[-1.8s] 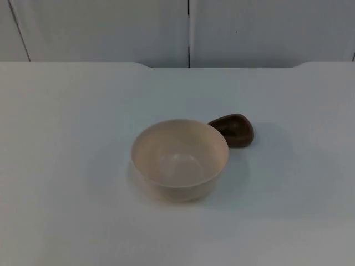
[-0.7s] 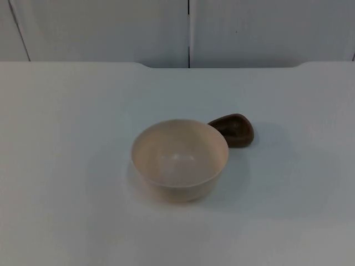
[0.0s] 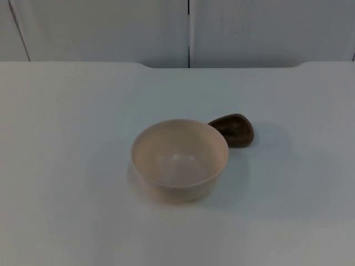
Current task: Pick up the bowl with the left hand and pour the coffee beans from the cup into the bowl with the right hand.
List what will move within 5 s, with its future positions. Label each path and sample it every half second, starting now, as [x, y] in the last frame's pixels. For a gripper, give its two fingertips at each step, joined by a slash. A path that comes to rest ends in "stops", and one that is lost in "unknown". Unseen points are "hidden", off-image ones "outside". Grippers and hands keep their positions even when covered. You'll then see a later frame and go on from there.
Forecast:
robot's left gripper: outside outside outside outside [52, 35]/[117, 31] [98, 91]/[156, 90] [108, 134]/[160, 138] [109, 140]/[157, 139] [116, 159]/[161, 160] [110, 153]/[154, 150] [118, 153]/[151, 151]

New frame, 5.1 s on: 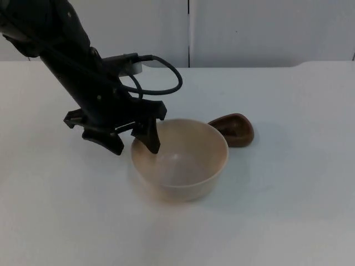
beige bowl: [180, 160] [174, 156] [182, 148] [207, 170] [219, 187] [216, 187] [215, 188] [196, 179] [190, 177] stops
robot's left gripper: [121, 153]/[152, 151] [136, 156]/[137, 156] [138, 150]/[139, 150] [161, 162]/[161, 162] [176, 173]/[177, 173] [173, 172]/[174, 172] [172, 174]/[173, 174] [151, 168]/[152, 169] [146, 167]/[146, 167] stops
robot's right gripper: outside outside outside outside outside outside outside outside outside outside [334, 31]/outside

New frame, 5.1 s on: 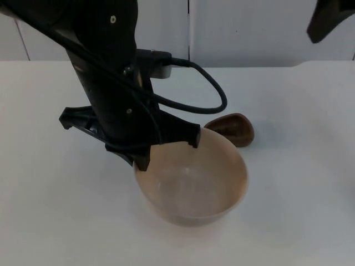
beige bowl: [190, 176] [190, 176] [191, 176] [189, 184] stops
brown wooden cup: [229, 131] [229, 131] [229, 131] [229, 131] [229, 131] [229, 131] [229, 129] [228, 128] [234, 104] [245, 66] [269, 55]
coffee beans: [225, 132] [225, 132] [225, 132] [225, 132] [225, 132] [224, 132] [224, 130] [223, 128] [228, 105] [236, 68] [257, 59]
robot's left gripper: [146, 167]/[146, 167] [146, 167]/[146, 167] [146, 167]/[146, 167] [145, 175]/[145, 175] stops
robot's right gripper: [321, 38]/outside [264, 59]/[314, 53] [242, 92]/[287, 86] [229, 118]/[271, 112] [229, 127]/[270, 123] [229, 133]/[266, 130] [232, 133]/[259, 131] [241, 132]/[249, 131] [251, 111]/[257, 110] [260, 66]/[266, 64] [270, 23]/[277, 22]

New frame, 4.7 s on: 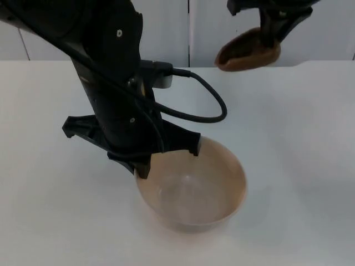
brown wooden cup: [249, 50] [282, 58] [298, 80] [288, 105] [283, 97] [270, 82] [249, 68] [244, 61] [245, 57] [247, 53] [254, 62]
coffee beans: [240, 54] [269, 62] [282, 86] [274, 111] [271, 104] [258, 92] [237, 81] [225, 96] [211, 144] [197, 192] [192, 211]
robot's right gripper: [264, 44]/[271, 43] [287, 30]/[294, 29] [330, 78]/[338, 77] [300, 92]/[309, 89] [292, 76]/[301, 71] [285, 67]/[293, 61] [257, 45]/[263, 38] [246, 34]/[251, 25] [238, 20]/[242, 10] [240, 22]/[244, 11] [242, 35]/[246, 26]

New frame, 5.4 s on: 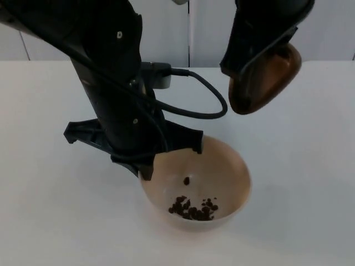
beige bowl: [194, 182] [194, 182] [194, 182] [190, 183] [170, 184] [166, 182] [163, 181] [162, 180] [160, 181] stops
brown wooden cup: [263, 76] [261, 76] [259, 75] [262, 81] [285, 113] [282, 146] [289, 160] [288, 166] stops
coffee beans: [193, 211] [193, 211] [193, 211] [190, 210] [173, 210] [169, 208] [166, 207] stops
robot's left gripper: [150, 176]/[150, 176] [150, 176]/[150, 176] [150, 176]/[150, 176] [150, 176]/[151, 176] [127, 187]/[127, 187] [124, 181]/[124, 181] [121, 179]/[122, 179] [121, 177]/[121, 177] [106, 176]/[136, 179] [105, 164]/[142, 167] [101, 97]/[142, 97]
robot's right gripper: [264, 53]/[269, 45] [276, 58]/[283, 52] [274, 63]/[281, 60] [268, 62]/[274, 59] [302, 97]/[308, 96] [297, 139]/[304, 137] [303, 155]/[309, 154] [303, 164]/[309, 163] [299, 168]/[314, 165] [292, 158]/[322, 154] [310, 103]/[344, 99]

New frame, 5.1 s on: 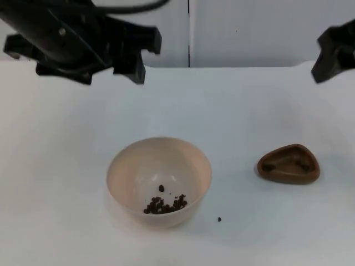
robot's left gripper: [97, 78]/[139, 76] [60, 5]/[108, 1] outside outside outside outside outside outside outside stops
robot's right gripper: [322, 79]/outside outside outside outside outside outside outside outside outside outside outside

